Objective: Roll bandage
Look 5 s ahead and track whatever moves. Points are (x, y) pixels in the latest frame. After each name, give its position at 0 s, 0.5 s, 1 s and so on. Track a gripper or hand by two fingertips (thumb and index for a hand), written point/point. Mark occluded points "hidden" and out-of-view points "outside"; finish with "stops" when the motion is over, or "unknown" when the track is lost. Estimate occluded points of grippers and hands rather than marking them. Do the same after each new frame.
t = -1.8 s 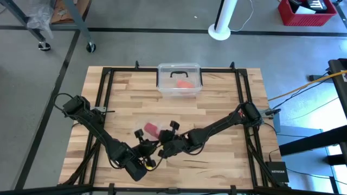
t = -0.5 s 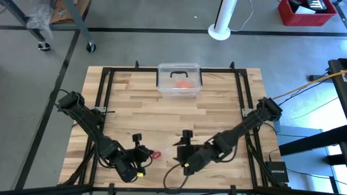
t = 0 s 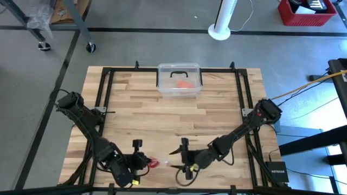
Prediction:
clear bag with pink bandage roll: (156, 162) (157, 164) (160, 161) (162, 158) (164, 156) (165, 157) (166, 157) (167, 157) (164, 156) (163, 155) (170, 151)
robot's left gripper: (152, 159)/(152, 160) (154, 160)/(154, 160) (155, 158)/(155, 158) (156, 152)/(156, 157) (171, 148)/(171, 155) (171, 150)/(171, 153) (168, 150)/(168, 151) (162, 152)/(162, 153) (153, 152)/(153, 153) (146, 153)/(146, 155) (147, 133)/(148, 140)
robot's right gripper: (171, 165)/(170, 154) (168, 162)/(167, 153) (167, 159)/(167, 158) (168, 155)/(168, 154) (168, 152)/(168, 152) (168, 152)/(168, 152) (168, 152)/(168, 152) (167, 154)/(167, 154) (168, 154)/(168, 154) (172, 155)/(172, 155) (179, 142)/(180, 135)

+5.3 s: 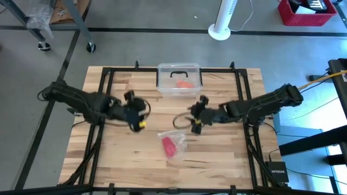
robot's left gripper: (147, 106)/(149, 113) (147, 76)/(151, 82) (161, 68)/(164, 74) (169, 73)/(171, 78) (169, 74)/(171, 79) (168, 73)/(171, 79) (159, 70)/(162, 76) (152, 70)/(154, 76) (146, 75)/(149, 80) (146, 71)/(149, 77) (151, 75)/(153, 79)
robot's right gripper: (184, 120)/(187, 112) (193, 85)/(198, 79) (199, 75)/(205, 70) (200, 76)/(205, 71) (203, 75)/(208, 70) (208, 80)/(213, 75) (187, 75)/(191, 70) (184, 79)/(188, 73) (184, 79)/(188, 73) (183, 78)/(187, 72) (194, 70)/(198, 66)

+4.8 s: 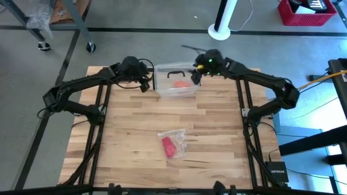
robot's left gripper: (148, 73)/(151, 78) (151, 77)/(153, 80) (153, 77)/(155, 80) (153, 77)/(156, 80) (154, 78)/(157, 81) (154, 76)/(157, 79) (152, 79)/(154, 82) (154, 80)/(156, 83) stops
robot's right gripper: (188, 71)/(193, 66) (195, 76)/(199, 73) (196, 77)/(199, 75) (193, 79)/(197, 76) (192, 80)/(196, 77) (191, 78)/(194, 76) (198, 79)/(202, 76) (194, 82)/(198, 79) (194, 81)/(198, 78) (192, 80)/(195, 78) (192, 76)/(195, 73)

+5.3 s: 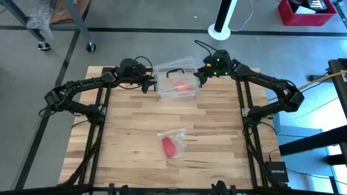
clear plastic box: (177, 82) (176, 83) (176, 83) (176, 83) (176, 83) (176, 84) (175, 84) (175, 84) (175, 84) (176, 77) (178, 68)
clear lid with black handle: (176, 74) (171, 76) (167, 79) (167, 79) (167, 79) (166, 79) (166, 79) (166, 79) (165, 79) (164, 79) (163, 80)
bagged orange bandage roll: (183, 87) (182, 87) (182, 87) (182, 87) (182, 87) (182, 87) (182, 87) (182, 87) (181, 87) (182, 80) (184, 69)
robot's left gripper: (155, 79)/(157, 83) (156, 80)/(158, 84) (154, 79)/(156, 83) (146, 78)/(148, 82) (144, 83)/(146, 85) (145, 83)/(147, 85) (146, 84)/(148, 86) (146, 83)/(149, 85) (148, 83)/(150, 85) (149, 82)/(150, 84) (148, 81)/(149, 82)
robot's right gripper: (193, 74)/(196, 71) (189, 79)/(192, 77) (188, 80)/(190, 78) (189, 81)/(191, 77) (190, 82)/(192, 77) (189, 82)/(192, 78) (187, 86)/(190, 82) (185, 86)/(189, 82) stops

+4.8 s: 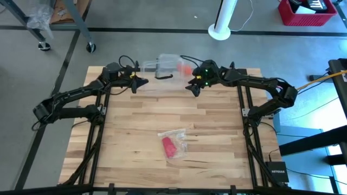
clear plastic box: (177, 69) (180, 67) (180, 71) (181, 75) (181, 77) (180, 79) (179, 81) (180, 82) (183, 82) (180, 80) (179, 79)
clear lid with black handle: (163, 79) (162, 82) (157, 86) (155, 87) (154, 88) (151, 86) (148, 85) (144, 82) (141, 77) (140, 79) (137, 84)
bagged orange bandage roll: (184, 69) (184, 68) (184, 71) (184, 76) (183, 82) (183, 85) (182, 87) (183, 89) (185, 89) (182, 87) (181, 86)
hand on the right: outside outside outside outside outside outside outside outside (218, 193)/(214, 184) (215, 190)/(209, 175) outside
robot's left gripper: (149, 82)/(149, 82) (148, 81)/(149, 82) (147, 81)/(147, 82) (146, 82)/(146, 83) (144, 82)/(145, 83) (144, 82)/(144, 83) (144, 82)/(144, 84) (125, 76)/(125, 78) (127, 75)/(127, 77) (130, 76)/(130, 78) (127, 81)/(127, 83)
robot's right gripper: (185, 88)/(188, 83) (185, 88)/(188, 84) (185, 88)/(188, 84) (185, 88)/(188, 83) (190, 92)/(191, 87) (186, 80)/(187, 73) (188, 74)/(188, 74) (188, 78)/(188, 77) (192, 74)/(192, 73) (188, 70)/(189, 65) (189, 74)/(190, 64)

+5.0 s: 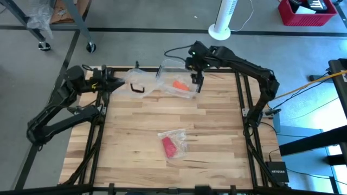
clear bag with pink bandage roll: (173, 144) (173, 144) (173, 144) (173, 144) (173, 144) (173, 144) (174, 129) (176, 91) (175, 63) (170, 71) (169, 70)
clear lid with black handle: (137, 84) (136, 92) (135, 99) (134, 106) stops
robot's left gripper: (127, 81)/(127, 83) (126, 94)/(126, 95) (134, 102)/(134, 104) (135, 109)/(136, 114) (146, 120)/(146, 126) (149, 126)/(149, 132) (149, 125)/(149, 131) (147, 107)/(148, 114) (141, 90)/(143, 98) (140, 85)/(142, 92) (139, 85)/(142, 92)
robot's right gripper: (189, 74)/(190, 64) (187, 106)/(186, 94) (185, 132)/(184, 122) (186, 139)/(185, 129) (179, 138)/(179, 128) (176, 137)/(175, 129) (180, 129)/(180, 129) (183, 86)/(183, 86) (185, 58)/(185, 58) (178, 62)/(178, 62) (177, 64)/(177, 64)

